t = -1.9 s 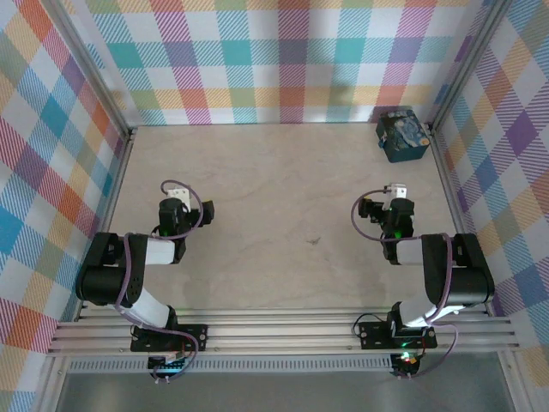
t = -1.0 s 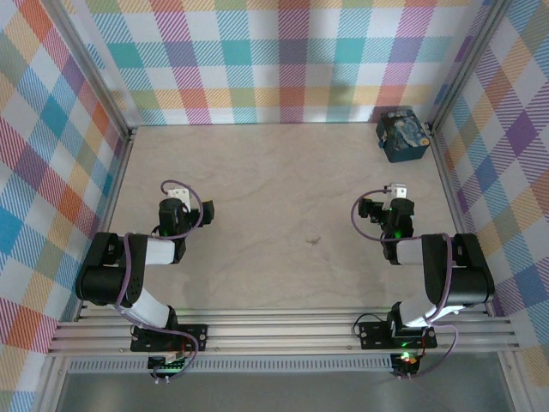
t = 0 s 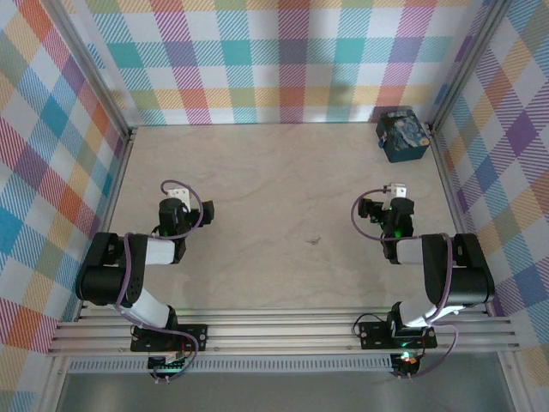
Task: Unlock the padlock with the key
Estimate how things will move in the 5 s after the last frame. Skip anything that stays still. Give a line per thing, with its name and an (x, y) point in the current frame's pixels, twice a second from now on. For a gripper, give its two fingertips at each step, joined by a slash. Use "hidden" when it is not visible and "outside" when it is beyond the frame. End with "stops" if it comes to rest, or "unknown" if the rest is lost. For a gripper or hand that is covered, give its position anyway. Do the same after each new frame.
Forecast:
blue painted tin box: (402, 136) (402, 136) (402, 136) (402, 136) (402, 136) (402, 136) (402, 137) (401, 138) (400, 139) (411, 153) (398, 167)
small blue padlock: (382, 142) hidden hidden hidden hidden hidden hidden hidden (383, 148) (392, 155) (378, 165)
robot's left gripper: (178, 203)/(206, 202) (177, 193)/(205, 192) (189, 183)/(215, 178) (210, 189)/(236, 184) (221, 189)/(245, 184) (230, 188)/(255, 185) (237, 191)/(261, 189) (240, 194)/(265, 192) (244, 201)/(269, 199) stops
robot's right gripper: (367, 197)/(396, 200) (365, 172)/(394, 174) (340, 135)/(368, 134) (363, 133)/(391, 133) (370, 128)/(394, 139) (394, 133)/(409, 150) (408, 140)/(419, 161) (408, 138)/(416, 155) (410, 150)/(419, 164) (406, 161)/(416, 172) (390, 174)/(402, 184)

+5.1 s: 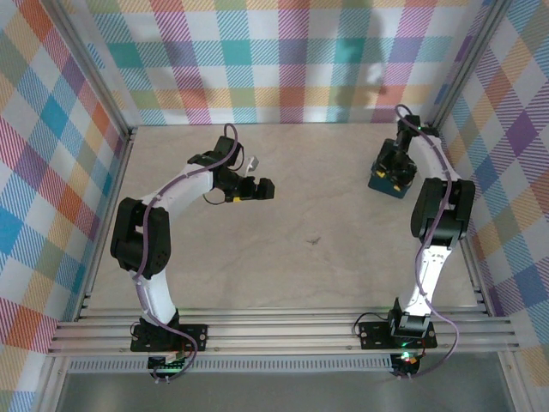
blue painted tin box: (395, 169) (336, 180) (287, 194) (279, 199) (274, 196) (263, 189) (257, 184) stops
small blue padlock: (374, 167) (316, 185) (268, 205) (261, 212) (261, 212) (260, 209) (262, 204) (262, 204) hidden hidden hidden
robot's left gripper: (248, 198)/(272, 197) (246, 196)/(270, 195) (234, 197)/(261, 194) (236, 183)/(258, 180) (248, 180)/(265, 179) (234, 195)/(249, 191) (233, 198)/(247, 190) (214, 192)/(235, 184) (278, 212)/(299, 217) (305, 233)/(318, 240) (306, 237)/(317, 244)
robot's right gripper: (382, 177)/(394, 186) (334, 191)/(348, 197) (287, 214)/(303, 216) (294, 205)/(314, 213) (282, 209)/(298, 219) (273, 188)/(288, 197) (267, 169)/(283, 177) (298, 156)/(320, 162) (332, 231)/(350, 242) (345, 242)/(360, 255) (344, 239)/(360, 252)

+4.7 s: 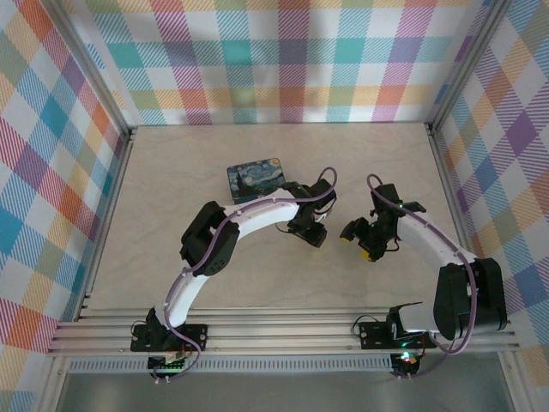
robot's left gripper: (303, 236)/(316, 243) (308, 239)/(319, 245) (310, 240)/(313, 242) (308, 236)/(308, 236) (310, 215)/(311, 215) (312, 202)/(312, 202) (313, 205)/(313, 205) (309, 199)/(309, 199) (292, 189)/(301, 188) (303, 197)/(309, 197) (310, 203)/(310, 203)
robot's right gripper: (344, 240)/(360, 253) (344, 239)/(360, 252) (348, 237)/(363, 250) (351, 228)/(364, 242) (343, 215)/(351, 229) (329, 209)/(335, 210) (307, 216)/(315, 209) (306, 211)/(306, 211) (302, 208)/(302, 208) (302, 216)/(302, 216) (302, 216)/(302, 216)

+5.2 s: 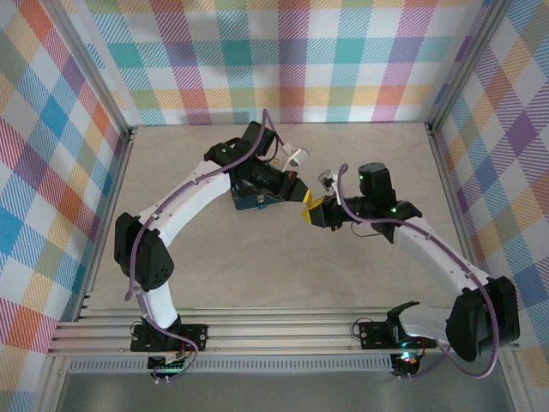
small metal keys on a ring: (308, 203) (302, 186) (305, 171) (304, 170) (304, 176) (302, 174) (301, 175) (303, 196) (305, 222) (304, 228) (303, 228)
robot's left gripper: (309, 200)/(310, 200) (300, 179)/(300, 179) (304, 166)/(304, 166) (301, 163)/(301, 163) (299, 171)/(299, 171) (300, 169)/(300, 169) (298, 173)/(298, 173) (293, 179)/(299, 179) (291, 188)/(296, 190) (276, 209)/(283, 209) (272, 212)/(280, 212)
robot's right gripper: (303, 214)/(305, 211) (318, 191)/(327, 195) (311, 176)/(315, 184) (309, 172)/(312, 180) (310, 171)/(314, 181) (305, 170)/(306, 177) (303, 175)/(304, 175) (304, 168)/(304, 168) (310, 188)/(311, 187) (301, 222)/(312, 223) (303, 222)/(313, 223)

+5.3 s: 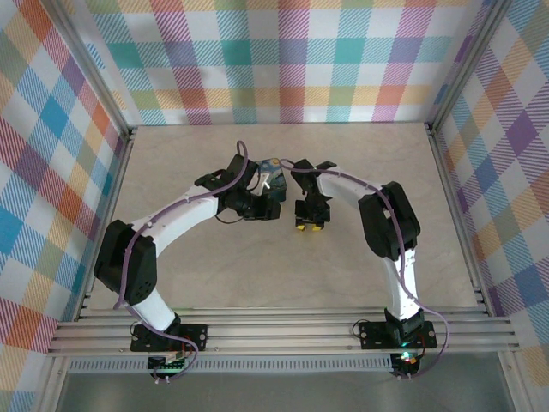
small metal keys on a ring: (303, 228) (305, 230) (302, 233) (294, 231) (283, 222) (278, 219) (278, 216) (283, 202) (288, 191) stops
robot's left gripper: (271, 215)/(279, 215) (269, 218)/(277, 218) (267, 222)/(274, 222) (263, 221)/(270, 218) (265, 212)/(270, 207) (272, 207)/(278, 204) (280, 206)/(283, 204) (283, 200)/(283, 200) (289, 177)/(289, 177) (292, 182)/(292, 182) (294, 185)/(294, 185)
robot's right gripper: (302, 227)/(312, 228) (305, 229)/(311, 229) (302, 233)/(303, 233) (297, 229)/(298, 229) (288, 220)/(288, 220) (282, 218)/(283, 218) (283, 218)/(283, 218) (280, 215)/(289, 214) (304, 198)/(309, 196) (297, 192)/(300, 191) (292, 195)/(294, 196)

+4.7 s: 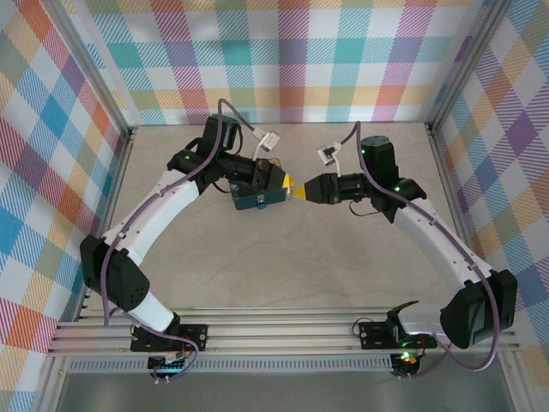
small metal keys on a ring: (290, 192) (289, 196) (287, 195) (287, 191) (287, 186) (289, 183) (291, 177) (289, 180) (287, 186) stops
robot's right gripper: (295, 194)/(298, 194) (291, 196)/(291, 196) (289, 195)/(290, 196) (289, 185)/(289, 185) (290, 183)/(290, 183) (291, 181)/(291, 182) (290, 180)/(291, 182) (290, 180)/(290, 180) (289, 184)/(289, 184) (289, 189)/(289, 189) (289, 191)/(289, 192)

